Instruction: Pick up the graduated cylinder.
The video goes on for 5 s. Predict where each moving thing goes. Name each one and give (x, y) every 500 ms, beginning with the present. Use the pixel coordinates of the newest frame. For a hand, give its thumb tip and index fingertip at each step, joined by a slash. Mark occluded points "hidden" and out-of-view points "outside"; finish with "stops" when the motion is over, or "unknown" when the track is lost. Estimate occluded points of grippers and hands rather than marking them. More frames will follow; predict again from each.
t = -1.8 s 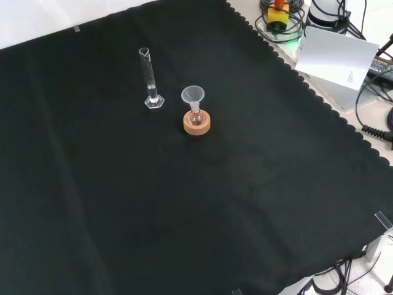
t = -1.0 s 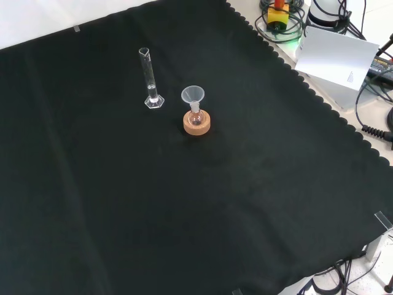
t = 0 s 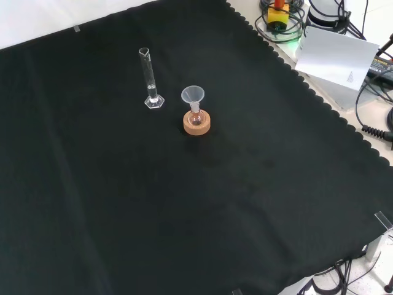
white five-fingered robot hand: outside outside (159, 9)/(125, 2) outside outside (158, 42)/(121, 34) (161, 49)/(124, 42) (163, 60)/(127, 53) (163, 69)/(127, 62) (162, 75)/(128, 69) (161, 77)/(129, 73)

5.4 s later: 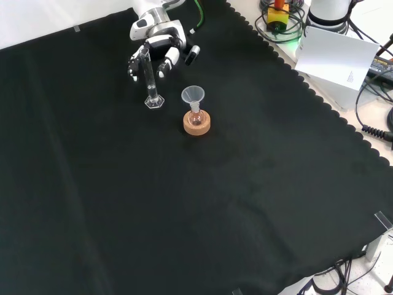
glass graduated cylinder: (150, 79) (150, 79) (150, 79) (150, 79) (150, 79) (151, 79) (150, 79) (149, 79) (150, 78) (149, 73) (150, 66)
white five-fingered robot hand: (161, 77)/(131, 74) (160, 78)/(132, 77) (160, 80)/(134, 80) (159, 81)/(136, 82) (159, 82)/(139, 83) (159, 82)/(139, 83) (158, 83)/(138, 84) (158, 83)/(137, 83) (156, 82)/(139, 82) (155, 78)/(139, 80) (157, 72)/(141, 74)

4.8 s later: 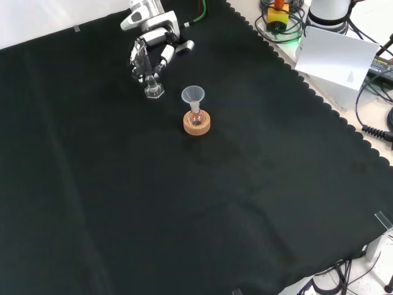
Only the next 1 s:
glass graduated cylinder: (148, 70) (154, 60) (164, 55)
white five-fingered robot hand: (155, 76)/(139, 77) (161, 68)/(145, 69) (173, 61)/(156, 63)

